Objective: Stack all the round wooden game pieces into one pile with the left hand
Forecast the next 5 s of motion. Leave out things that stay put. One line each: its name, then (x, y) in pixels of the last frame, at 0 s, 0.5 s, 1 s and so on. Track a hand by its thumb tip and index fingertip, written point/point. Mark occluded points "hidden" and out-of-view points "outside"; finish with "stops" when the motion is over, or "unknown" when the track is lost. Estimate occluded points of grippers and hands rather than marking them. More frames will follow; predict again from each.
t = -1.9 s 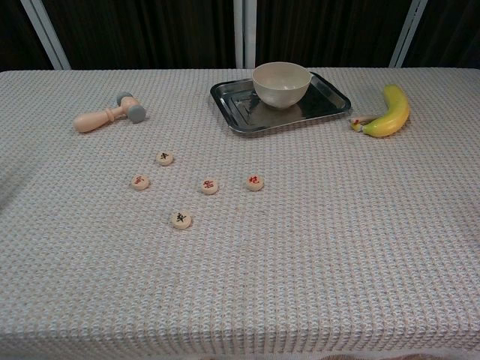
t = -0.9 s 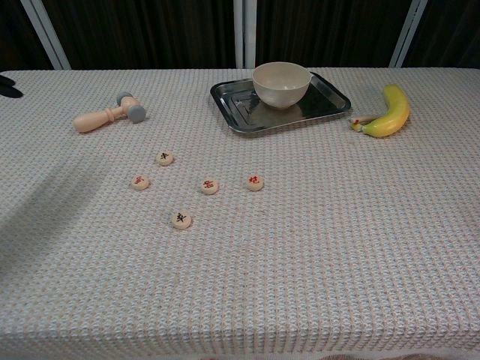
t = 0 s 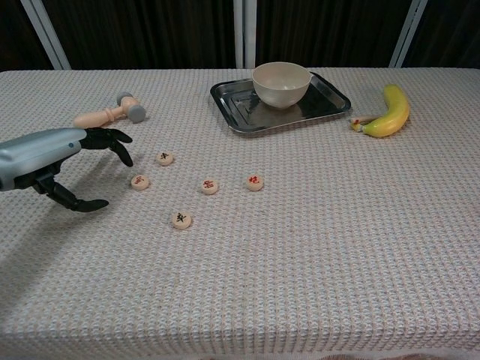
round wooden piece with red character: (140, 182) (140, 182) (140, 183) (140, 184) (146, 171) (167, 150) (166, 153) stops
left robot hand: (108, 202)/(131, 165) (122, 197)/(138, 170) (135, 193)/(146, 175) (142, 193)/(149, 179) (146, 180)/(155, 166) (167, 158)/(175, 146) (166, 161)/(174, 149) (165, 162)/(175, 148) (162, 164)/(176, 145) (151, 197)/(171, 169) (153, 237)/(178, 201)

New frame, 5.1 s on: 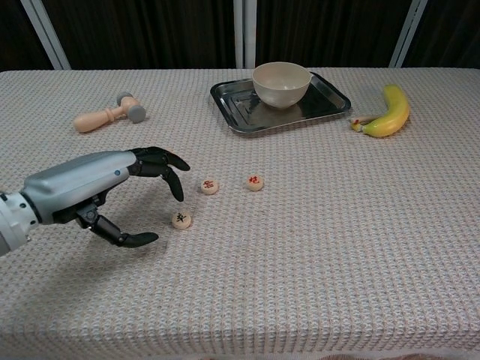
round wooden piece with black character: (181, 220) (181, 220) (181, 220) (178, 215) (166, 178) (152, 149) (159, 149) (163, 151) stops
left robot hand: (157, 236)/(181, 200) (170, 233)/(189, 203) (174, 231)/(189, 210) (174, 224)/(184, 207) (163, 189)/(172, 171) (150, 157)/(156, 142) (157, 156)/(164, 142) (160, 158)/(166, 144) (158, 153)/(169, 141) (163, 152)/(177, 137) (158, 159)/(178, 140)

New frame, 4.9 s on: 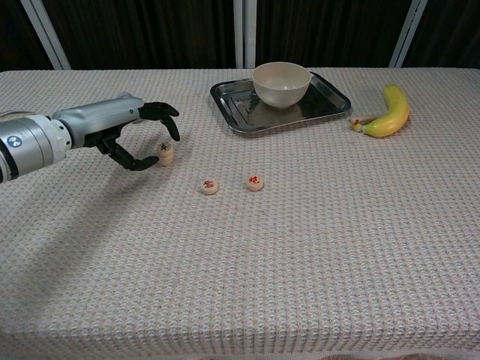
left robot hand: (158, 158)/(179, 139) (157, 162)/(177, 144) (156, 163)/(176, 145) (154, 161)/(173, 142) (154, 165)/(174, 142) (166, 177)/(191, 135) (186, 201)/(214, 156) (197, 202)/(218, 170) (202, 199)/(214, 176) (203, 196)/(211, 179) (204, 197)/(213, 183)

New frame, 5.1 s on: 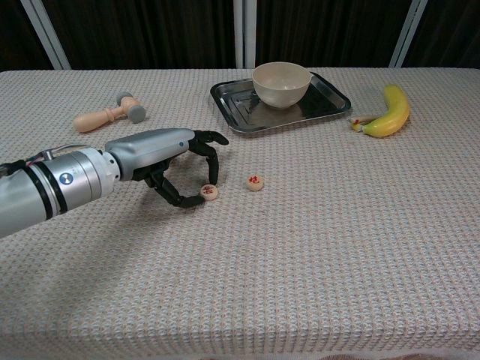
round wooden piece with red character: (209, 192) (209, 191) (186, 148) (166, 145) (163, 147) (163, 146) hidden hidden hidden hidden hidden
left robot hand: (205, 197)/(213, 184) (205, 198)/(212, 183) (182, 156)/(189, 140) (163, 152)/(169, 137) (161, 155)/(166, 139) (161, 152)/(173, 133) (203, 178)/(221, 149) (232, 192)/(250, 161) (244, 196)/(258, 169) (251, 196)/(260, 175) (252, 194)/(257, 178)

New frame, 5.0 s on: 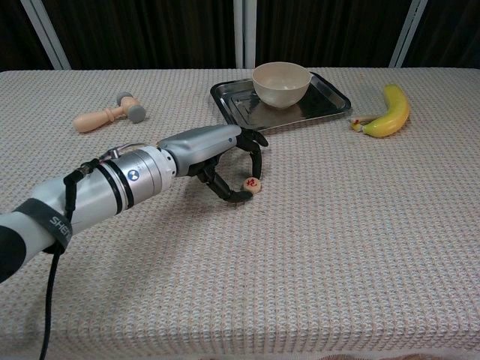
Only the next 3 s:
round wooden piece with red character: (252, 185) (241, 170) (193, 146) (170, 139) (164, 140) stops
left robot hand: (252, 194)/(257, 178) (241, 179)/(247, 163) (191, 155)/(198, 139) (169, 147)/(175, 132) (163, 148)/(169, 133) (160, 148)/(167, 133) (159, 149)/(167, 134)

